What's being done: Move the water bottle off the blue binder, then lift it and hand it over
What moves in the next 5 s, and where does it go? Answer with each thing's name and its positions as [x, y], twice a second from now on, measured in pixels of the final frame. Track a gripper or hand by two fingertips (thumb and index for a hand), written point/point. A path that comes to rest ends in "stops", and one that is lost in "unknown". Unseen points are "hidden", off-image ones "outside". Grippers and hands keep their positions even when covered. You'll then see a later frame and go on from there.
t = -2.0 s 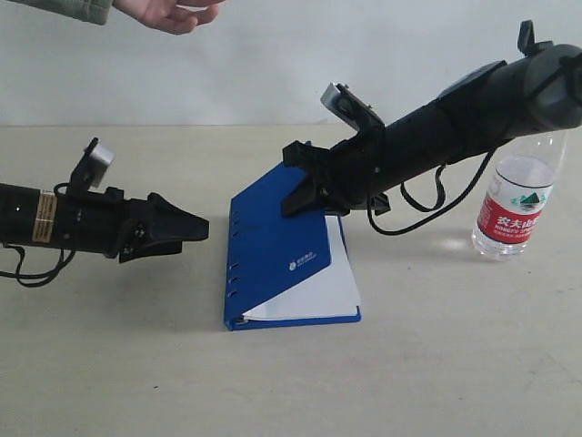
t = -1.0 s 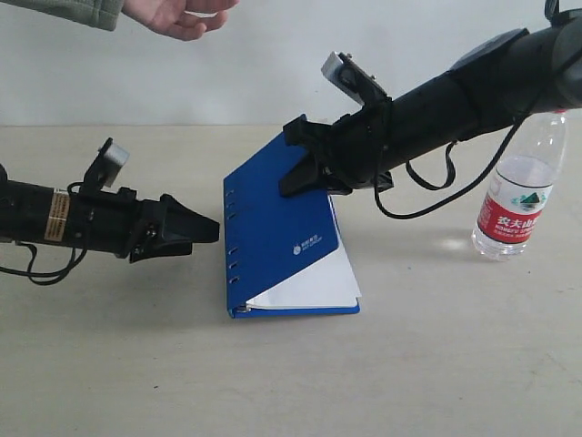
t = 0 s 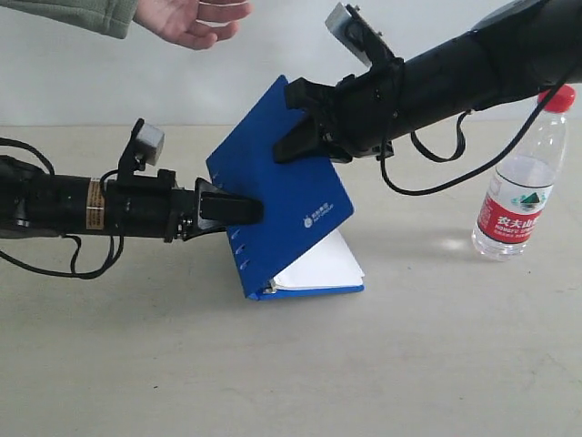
blue ring binder: [282, 195] [275, 186] [239, 186] [235, 188] [256, 186] [248, 178] [216, 226] [196, 202] [188, 143] [181, 94] [178, 79]
human hand: [229, 0]/[252, 9] [208, 73]/[228, 88] [204, 66]/[225, 82] [201, 63]/[222, 79] [190, 40]/[211, 60] [175, 12]/[200, 40] [167, 0]/[191, 23] [172, 0]/[196, 19] [176, 1]/[203, 21] [183, 2]/[215, 25] [199, 0]/[245, 38]
robot's left gripper: [246, 220]/[262, 213] [242, 218]/[246, 215] [205, 208]/[207, 206] [200, 216]/[202, 213] [211, 199]/[212, 197] [206, 126]/[209, 126] [215, 184]/[220, 185] [190, 173]/[206, 177] [174, 127]/[185, 131] [159, 30]/[172, 32] [155, 39]/[168, 37]
robot's right gripper: [275, 155]/[275, 155] [266, 150]/[288, 158] [247, 123]/[308, 139] [294, 31]/[295, 32] [365, 36]/[366, 36] [392, 20]/[394, 20] stops

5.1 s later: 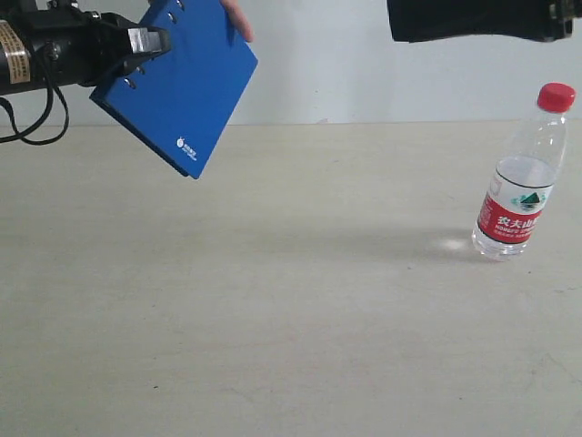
blue ring binder: [177, 76] [179, 75] [181, 74] [182, 74] [182, 79] [181, 81] [181, 85] [175, 85] [180, 87] [187, 94] [191, 96]
human hand: [202, 0]/[251, 40] [203, 2]/[248, 38] [208, 0]/[253, 37] [209, 1]/[254, 37] [195, 7]/[240, 46] [188, 12]/[232, 48] [188, 14]/[232, 52] [181, 14]/[226, 50] [185, 16]/[231, 53] [186, 23]/[231, 57] [189, 25]/[234, 57]
robot's left gripper: [156, 40]/[169, 38] [158, 38]/[171, 36] [162, 37]/[174, 35] [164, 38]/[176, 37] [139, 45]/[189, 42] outside outside outside outside outside outside
robot's right gripper: [392, 18]/[393, 18] [393, 17]/[394, 17] [393, 17]/[394, 17] [393, 17]/[394, 17] [393, 17]/[394, 17] [393, 17]/[394, 17] [413, 33]/[413, 33] outside outside stops

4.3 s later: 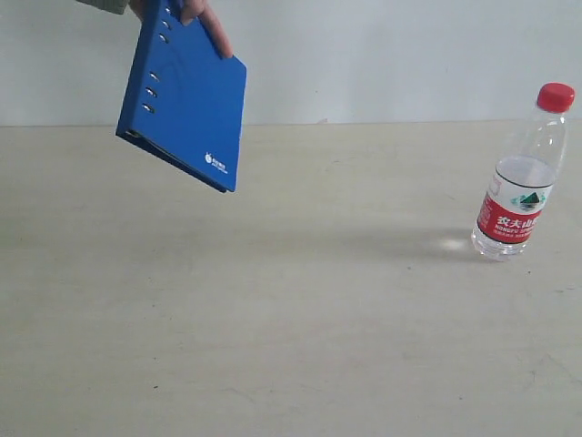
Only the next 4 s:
blue ring binder: [185, 94] [190, 95] [194, 97] [201, 93] [205, 87] [207, 86] [210, 85] [216, 86] [215, 86]
human hand: [185, 22]/[230, 56] [187, 24]/[233, 57] [190, 26]/[236, 58] [195, 23]/[241, 53] [197, 14]/[244, 44] [199, 13]/[246, 43] [201, 12]/[249, 41] [208, 13]/[256, 41] [206, 14]/[253, 43]

